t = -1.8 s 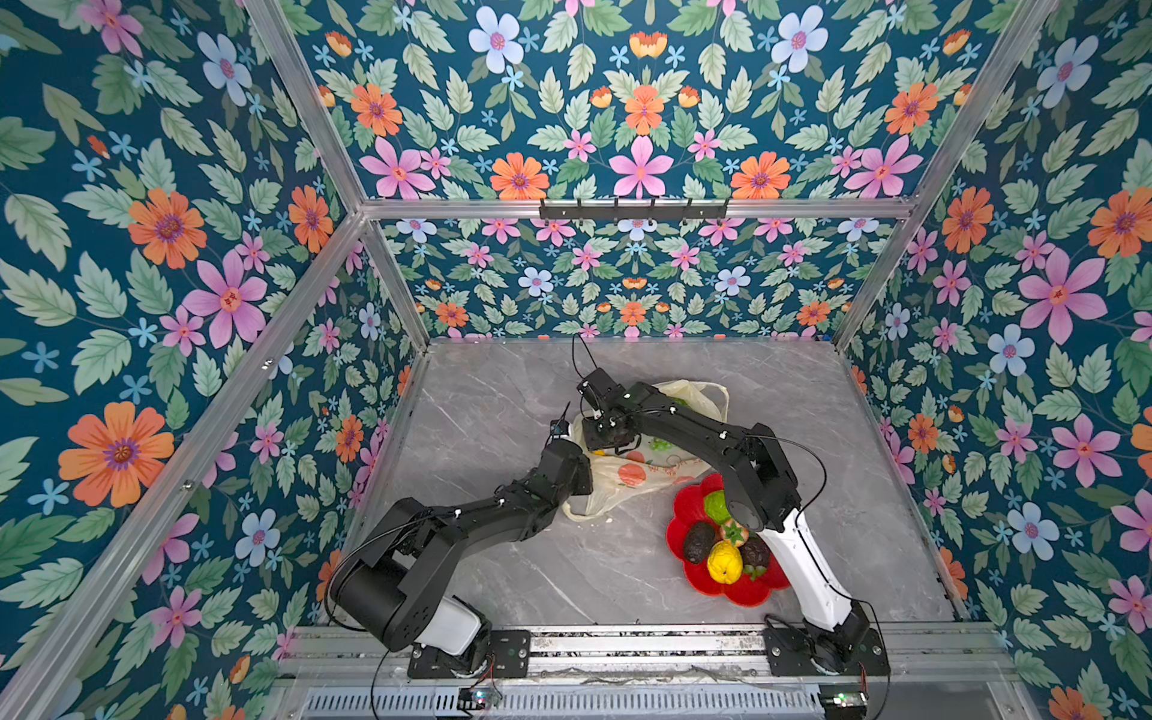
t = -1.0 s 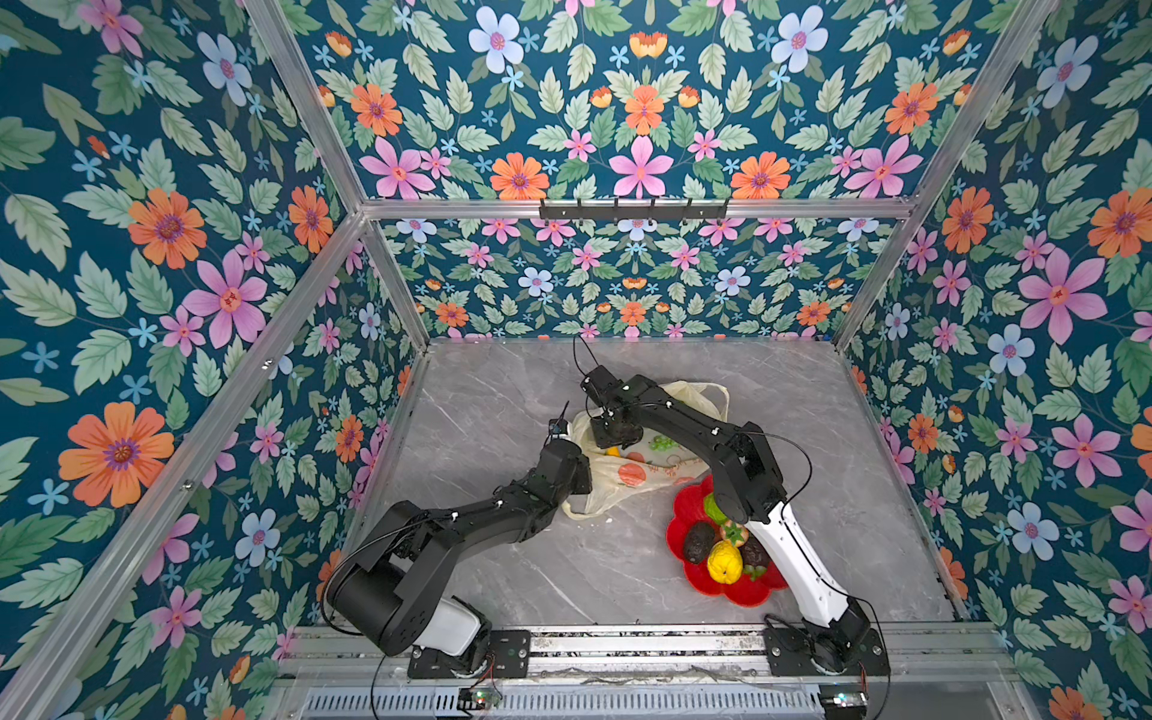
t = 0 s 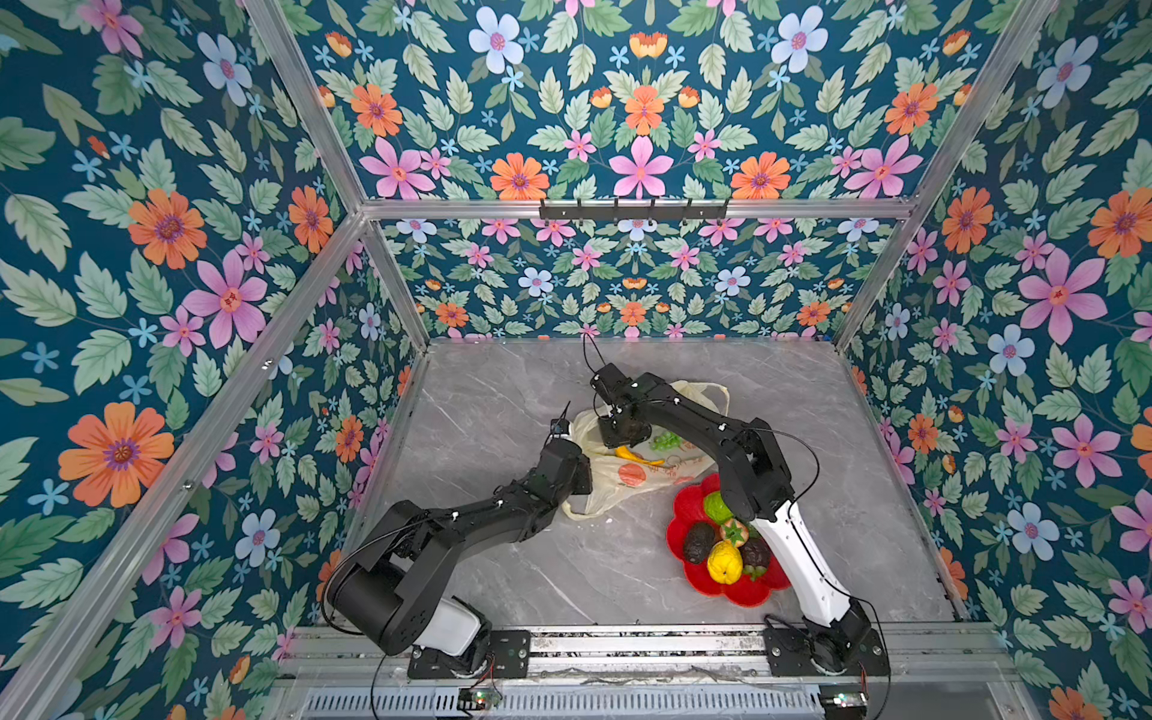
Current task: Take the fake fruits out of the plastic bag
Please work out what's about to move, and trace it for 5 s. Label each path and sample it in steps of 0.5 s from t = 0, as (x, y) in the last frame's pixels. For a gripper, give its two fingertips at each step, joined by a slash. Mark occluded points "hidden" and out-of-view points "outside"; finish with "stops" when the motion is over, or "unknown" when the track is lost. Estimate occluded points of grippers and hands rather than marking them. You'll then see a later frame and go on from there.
yellow banana: (635, 454) (643, 450) (648, 455) (670, 490) (691, 524) (718, 565) stops
robot's right gripper: (610, 442)/(625, 438) (620, 433)/(628, 431) (624, 440)/(632, 437) (639, 467)/(648, 464) (665, 510)/(674, 505) (692, 557)/(701, 551) (693, 573)/(701, 566) (691, 574)/(706, 561) stops

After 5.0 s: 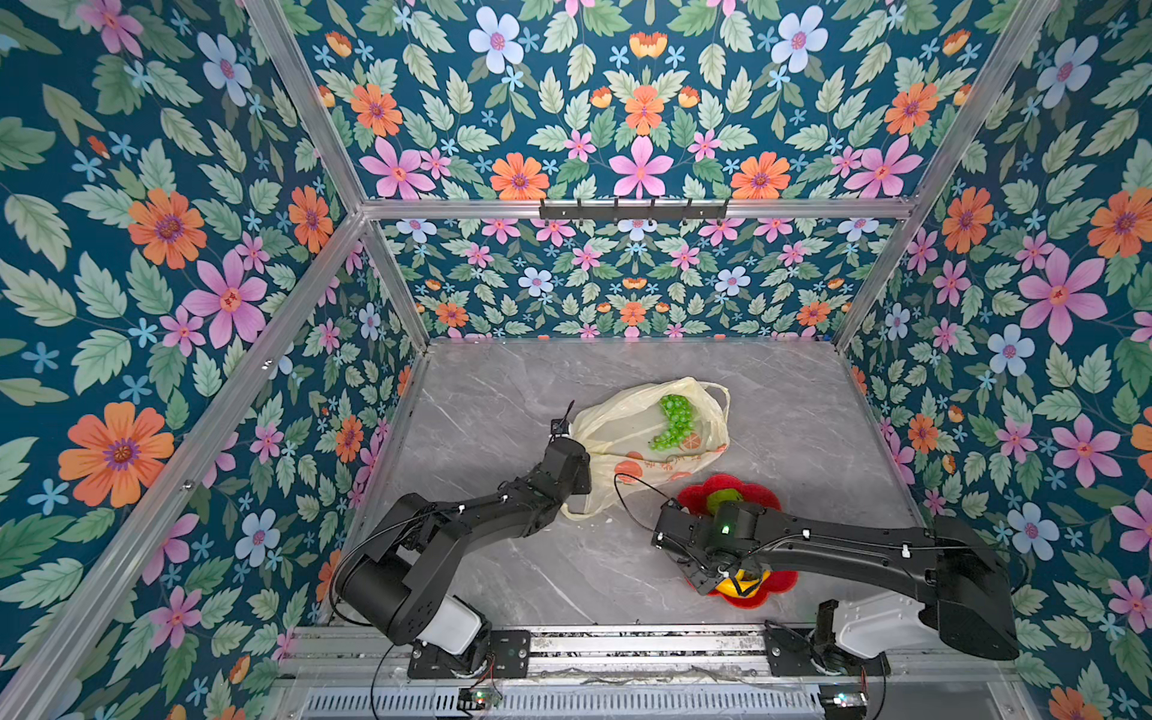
robot's right gripper: (698, 572)/(712, 560) (689, 529)/(711, 517) (671, 445)/(689, 443) (654, 425)/(666, 423) (657, 410)/(666, 407) (658, 404)/(666, 401) (660, 405)/(666, 402) (665, 405)/(671, 402) (672, 402)/(673, 402) (663, 408)/(664, 407) (655, 416)/(656, 416)

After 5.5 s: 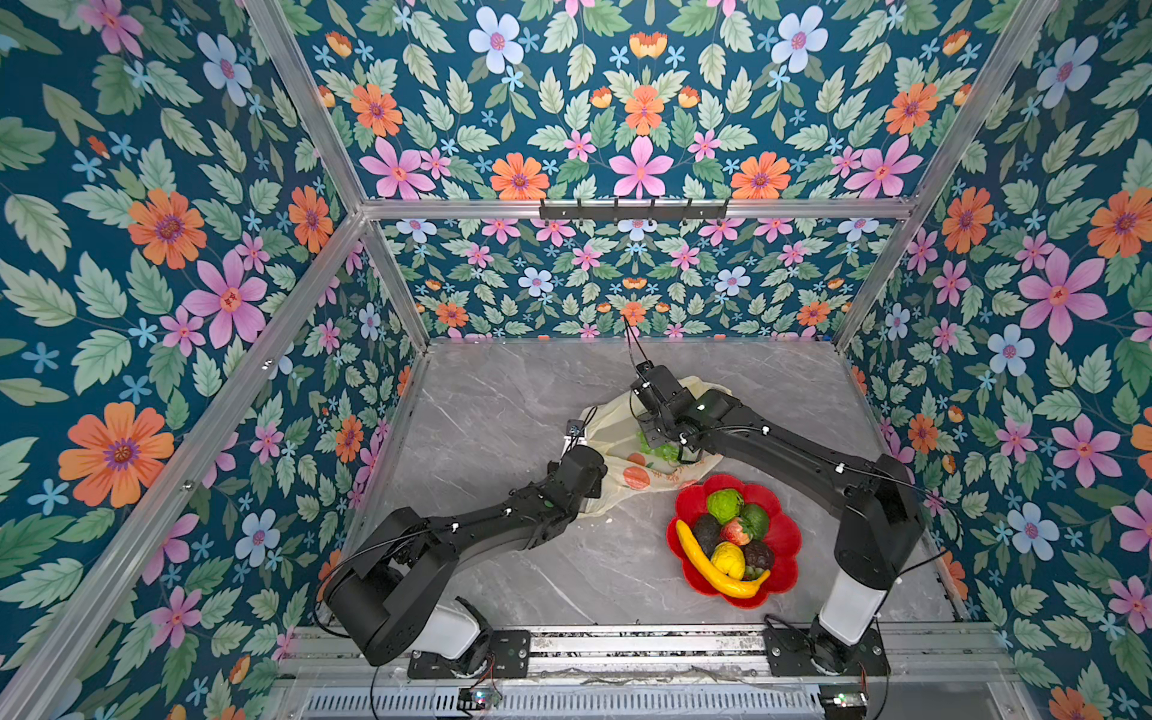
green grape bunch: (662, 443) (666, 443) (697, 434) (749, 459) (784, 516) (782, 549) (781, 546) (776, 538) stops
robot's right gripper: (660, 418)/(661, 417) (673, 411)/(674, 410) (706, 409)/(707, 409) (763, 435)/(764, 435) (805, 493)/(806, 493) (801, 536)/(802, 536) (796, 526)/(797, 526) (782, 504)/(784, 504) (772, 494)/(773, 495) (751, 490)/(752, 491) (738, 490)/(756, 493)

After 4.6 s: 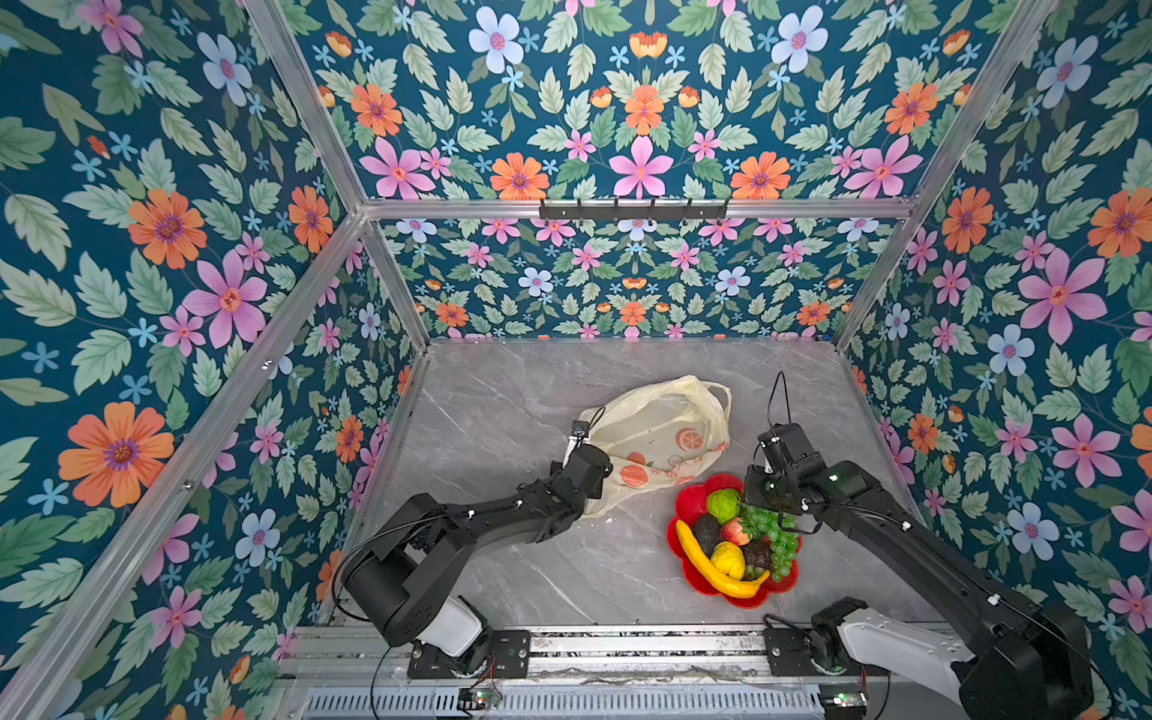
yellow banana: (713, 569) (713, 569) (713, 569) (713, 569) (713, 569) (713, 569) (709, 566) (698, 556) (671, 533) (643, 517) (625, 509)
green grape bunch: (769, 536) (769, 535) (770, 532) (770, 530) (770, 529) (770, 527) (767, 523) (756, 517) (727, 495) (697, 477) (676, 467)
cream plastic bag: (652, 441) (663, 433) (685, 414) (680, 396) (662, 389) stops
red flower-shaped bowl: (731, 538) (731, 538) (731, 538) (731, 538) (731, 538) (731, 538) (728, 535) (718, 527) (691, 508) (661, 490) (641, 482)
robot's left gripper: (583, 462)/(583, 462) (586, 461)/(587, 461) (616, 415)/(617, 416) (606, 378)/(608, 379) (585, 365)/(615, 375) (567, 384)/(610, 386) (556, 405)/(600, 403) (543, 425)/(587, 420) (526, 439)/(571, 431) (510, 451)/(555, 442) (495, 453)/(542, 443)
robot's right gripper: (749, 490)/(750, 491) (737, 488)/(760, 493) (753, 479)/(785, 485) (764, 492)/(804, 503) (769, 496)/(811, 515) (780, 513)/(820, 544) (763, 535)/(799, 568) (742, 521)/(771, 555) (711, 498)/(742, 527) (684, 470)/(715, 495) (660, 459)/(692, 481)

